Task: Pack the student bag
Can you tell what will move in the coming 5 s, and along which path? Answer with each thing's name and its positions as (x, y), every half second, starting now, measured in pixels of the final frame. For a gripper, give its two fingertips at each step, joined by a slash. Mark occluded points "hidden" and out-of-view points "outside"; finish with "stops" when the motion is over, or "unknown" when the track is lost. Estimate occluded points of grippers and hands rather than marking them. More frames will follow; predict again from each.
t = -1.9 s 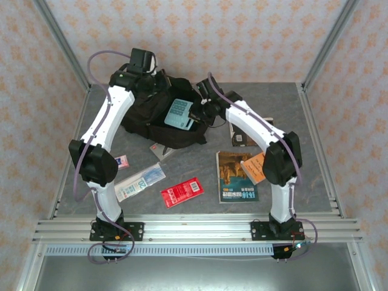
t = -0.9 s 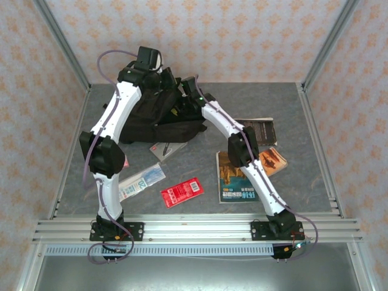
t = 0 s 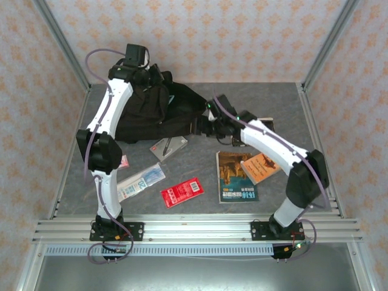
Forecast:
flat red packet: (182, 192) (182, 192) (182, 192) (182, 192) (181, 192) (179, 191) (179, 187) (192, 173) (210, 162) (213, 164) (213, 165)
left gripper: (162, 82)/(161, 84) (173, 96)/(172, 98) stops
right gripper: (193, 122)/(192, 132) (198, 174)/(197, 182) (198, 178)/(200, 186) (198, 181)/(202, 189) (198, 185)/(201, 190) (197, 187)/(198, 190) (197, 183)/(199, 186) (208, 169)/(209, 172) (211, 157)/(214, 159) (212, 159)/(215, 159) (211, 162)/(214, 162)

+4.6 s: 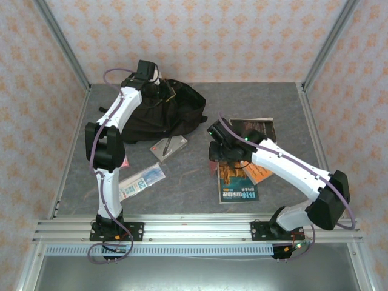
black backpack: (160, 111) (160, 111) (160, 111) (160, 111) (159, 111) (154, 113) (152, 114) (160, 109) (168, 111) (176, 114) (182, 116)
light blue calculator: hidden hidden hidden (167, 104) (165, 105) (162, 107) hidden hidden hidden hidden (198, 108)
flat red packet: (213, 164) (213, 165) (204, 136) (196, 107) (182, 101) (175, 105) hidden hidden hidden hidden hidden
left gripper: (174, 96)/(172, 98) (174, 96)/(172, 98) (171, 92)/(169, 93) (168, 87)/(166, 89) (167, 87)/(166, 88) (166, 87)/(164, 89) (166, 84)/(164, 86) (174, 77)/(172, 79) (176, 79)/(174, 81) (177, 83)/(174, 86) (169, 95)/(164, 103)
right gripper: (212, 159)/(215, 160) (211, 162)/(214, 163) (205, 133)/(207, 135) (200, 104)/(200, 107) (186, 99)/(186, 103) (173, 107)/(173, 111) (171, 108)/(171, 113) (179, 103)/(177, 111) (191, 105)/(189, 115) (204, 110)/(203, 120) (214, 115)/(213, 126)

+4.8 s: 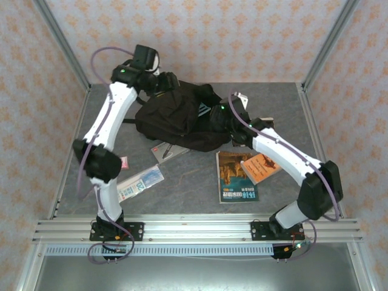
small pink eraser pack: (119, 163) (119, 163) (119, 163) (119, 163) (119, 163) (125, 154) (137, 146) (163, 146) (169, 148) (195, 138) (232, 120)
left gripper: (178, 85)/(175, 89) (156, 110)/(149, 125) (134, 135)/(123, 160) (121, 150)/(110, 179) (121, 150)/(116, 173) (126, 145)/(122, 160) (136, 141)/(132, 149) (163, 141)/(157, 148) (170, 143)/(163, 151) (185, 134)/(179, 144) (206, 119)/(202, 129)
right gripper: (212, 113)/(212, 124) (216, 119)/(215, 130) (219, 126)/(218, 135) (221, 130)/(220, 139) (219, 131)/(218, 140) (214, 133)/(213, 143) (205, 137)/(204, 148) (183, 149)/(183, 158) (175, 150)/(175, 156) (193, 140)/(194, 145) (229, 125)/(231, 127)

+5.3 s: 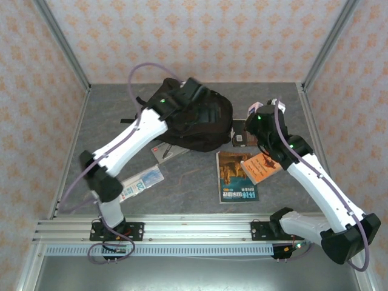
small pink eraser pack: (255, 110) (261, 114) (264, 116) (263, 118) (262, 118) (254, 118) (237, 113) (216, 117) (206, 122) stops
left gripper: (218, 109)/(215, 120) (234, 127)/(222, 127) (233, 129)/(222, 127) (231, 128)/(224, 127) (227, 122)/(225, 122) (221, 113)/(218, 113) (213, 103)/(210, 104) (199, 95)/(197, 97) (200, 100)/(198, 101) (207, 113)/(202, 115) (206, 113)/(202, 115)
right gripper: (250, 115)/(253, 116) (257, 119)/(260, 120) (259, 120)/(262, 121) (258, 122)/(261, 123) (257, 122)/(260, 123) (250, 122)/(253, 124) (235, 115)/(236, 118) (217, 116)/(218, 120) (205, 122)/(207, 125) stops

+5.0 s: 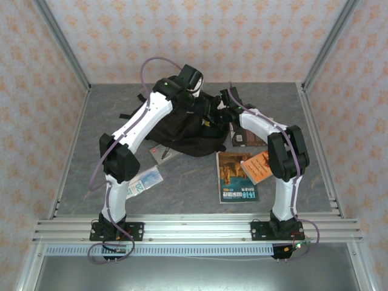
black backpack: (184, 118) (183, 118) (181, 116) (178, 114) (177, 112) (179, 111) (181, 110) stops
grey pen box: (168, 150) (168, 150) (168, 151) (168, 151) (167, 151) (168, 151) (168, 151) (169, 151) (176, 152) (182, 153) (187, 155)
left gripper: (206, 113)/(202, 115) (199, 110)/(196, 111) (193, 103)/(190, 104) (187, 96)/(185, 97) (182, 93)/(179, 94) (177, 107)/(172, 111) (172, 122)/(165, 128) (170, 135)/(162, 143) (179, 143)/(175, 149) (187, 149)/(185, 155) (181, 147)/(180, 154)
right gripper: (205, 122)/(206, 125) (202, 119)/(204, 122) (201, 112)/(201, 116) (200, 102)/(199, 109) (201, 98)/(199, 106) (206, 114)/(205, 122) (211, 130)/(211, 138) (216, 143)/(215, 151) (215, 145)/(214, 153) (213, 146)/(213, 154) (205, 145)/(204, 154)

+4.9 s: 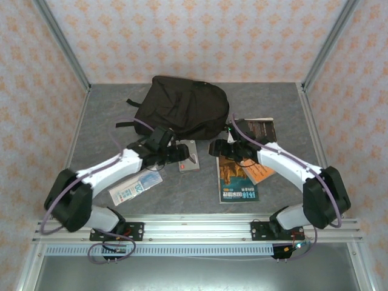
left gripper: (189, 151)/(187, 157) (152, 133)/(149, 143) (150, 134)/(147, 145) (147, 136)/(144, 146) (146, 137)/(143, 147) (147, 137)/(144, 147) (147, 137)/(145, 147) (156, 138)/(154, 147) (164, 139)/(161, 148) (161, 137)/(159, 147) (159, 136)/(157, 145)
right gripper: (210, 145)/(210, 153) (181, 146)/(182, 158) (179, 148)/(180, 159) (176, 149)/(177, 161) (174, 151)/(175, 163) (174, 153)/(176, 165) (174, 155)/(176, 167) (178, 155)/(180, 167) stops

